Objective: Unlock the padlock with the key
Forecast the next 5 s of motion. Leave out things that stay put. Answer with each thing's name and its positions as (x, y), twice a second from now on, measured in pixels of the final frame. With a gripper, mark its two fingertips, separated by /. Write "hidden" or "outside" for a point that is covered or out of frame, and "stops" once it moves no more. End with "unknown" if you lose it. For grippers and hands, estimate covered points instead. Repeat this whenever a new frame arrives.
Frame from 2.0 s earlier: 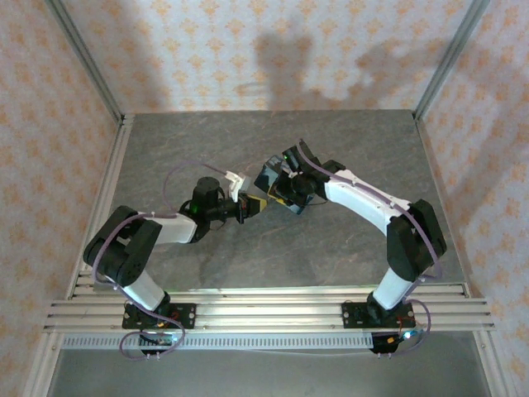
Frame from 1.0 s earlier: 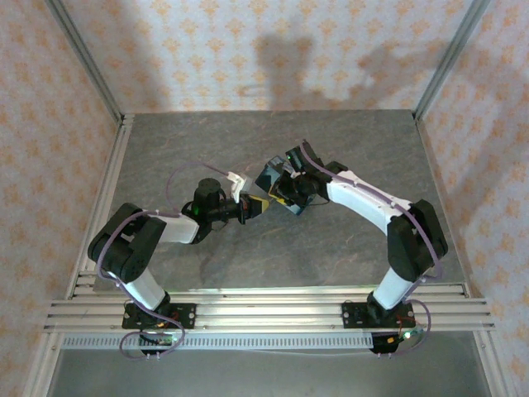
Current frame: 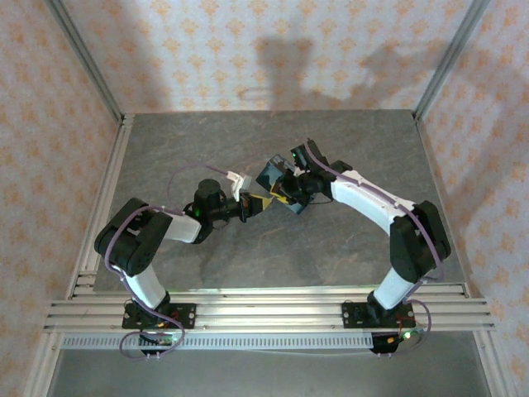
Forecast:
blue Starry Night patterned box: (287, 184) (286, 186) (287, 186) (287, 187) (288, 190) (287, 192) stops
small blue padlock: (274, 195) (275, 196) (276, 196) (276, 197) (277, 201) (276, 204) (274, 207) (272, 209) stops
small silver key: (272, 199) (272, 199) (273, 198) (274, 199) (275, 203) (273, 207) (270, 210) (268, 213) (271, 212) stops
robot's left gripper: (268, 200)/(268, 200) (268, 201)/(268, 201) (269, 200)/(269, 200) (270, 199)/(270, 199) (273, 200)/(274, 200) (273, 212)/(273, 213) (264, 211)/(269, 214) (263, 213)/(267, 215) (267, 209)/(270, 211) (270, 210)/(270, 210) (274, 214)/(274, 214)
robot's right gripper: (274, 194)/(277, 196) (274, 195)/(277, 198) (275, 194)/(278, 197) (274, 194)/(278, 197) (275, 196)/(278, 199) (274, 208)/(278, 211) (271, 207)/(274, 210) (271, 207)/(274, 209) (271, 206)/(274, 209) (271, 206)/(275, 208) (272, 205)/(279, 212)

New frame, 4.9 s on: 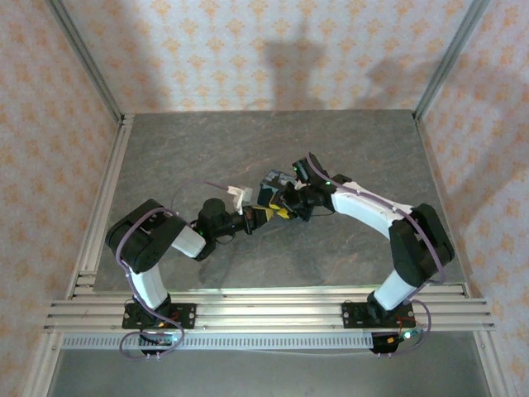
small blue padlock: (275, 210) (277, 215) (278, 221) (277, 226) (277, 227) stops
small silver key: (274, 213) (275, 218) (274, 224) (273, 228) (273, 229) (274, 229) (274, 229) (273, 231) stops
robot's left gripper: (272, 211)/(272, 211) (274, 217)/(274, 217) (271, 225)/(271, 225) (271, 229)/(271, 229) (271, 229)/(271, 229) (271, 230)/(271, 230) stops
robot's right gripper: (272, 206)/(278, 211) (270, 207)/(280, 216) (274, 210)/(286, 218) (276, 218)/(288, 226) (274, 217)/(285, 226) (273, 216)/(281, 223) (275, 218)/(280, 223) (275, 221)/(278, 224) (275, 225)/(279, 228) (271, 224)/(282, 231) (278, 222)/(290, 230)

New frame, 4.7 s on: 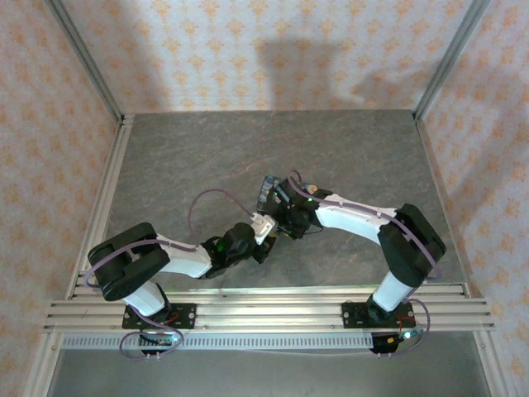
blue Starry Night patterned box: (287, 201) (286, 201) (286, 201) (286, 201) (284, 202) (287, 200) (296, 197) (305, 196) stops
small blue padlock: (277, 231) (275, 230) (274, 229) (274, 229) (273, 231) (279, 230) (299, 227) (315, 224) (315, 220) (316, 217) (316, 215)
small silver key: (274, 234) (273, 233) (271, 232) (271, 232) (270, 233) (277, 234) (297, 232) (312, 228) (312, 225) (311, 221) (311, 218)
robot's left gripper: (275, 235)/(275, 235) (271, 234)/(271, 234) (270, 235)/(270, 235) (270, 234)/(270, 235) (270, 236)/(270, 236) (268, 234)/(272, 237) (262, 227)/(269, 233) stops
robot's right gripper: (272, 224)/(284, 231) (281, 219)/(294, 228) (275, 222)/(286, 230) (274, 225)/(284, 232) (276, 229)/(277, 230) (277, 230)/(278, 230) (306, 221)/(307, 221) (320, 216)/(321, 216) (320, 214)/(320, 215) (318, 212)/(318, 213) (322, 209)/(322, 210)

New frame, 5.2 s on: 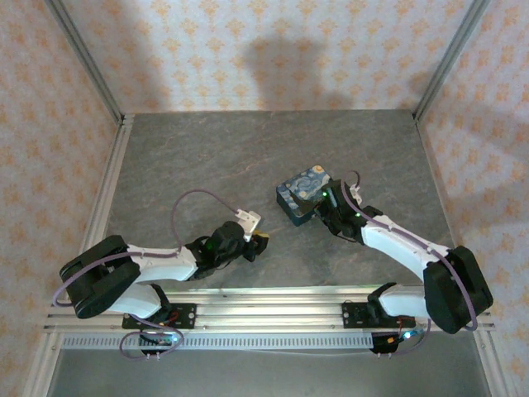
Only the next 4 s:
small blue padlock: (316, 215) hidden (242, 234) (240, 236) (238, 238) stops
small silver key: (312, 218) hidden hidden hidden hidden (232, 251) stops
robot's left gripper: (259, 231)/(267, 236) (238, 212)/(251, 217) (180, 207)/(211, 205) (172, 218)/(203, 214) (161, 201)/(193, 195) (146, 183)/(177, 178) (154, 188)/(184, 184) (161, 188)/(189, 186) (162, 187)/(191, 185)
robot's right gripper: (322, 209)/(323, 210) (319, 199)/(319, 200) (245, 231)/(246, 231) (234, 237)/(241, 237) (251, 199)/(278, 194) (374, 187)/(404, 200) (382, 191)/(409, 207) (375, 179)/(402, 193) (368, 178)/(395, 190)

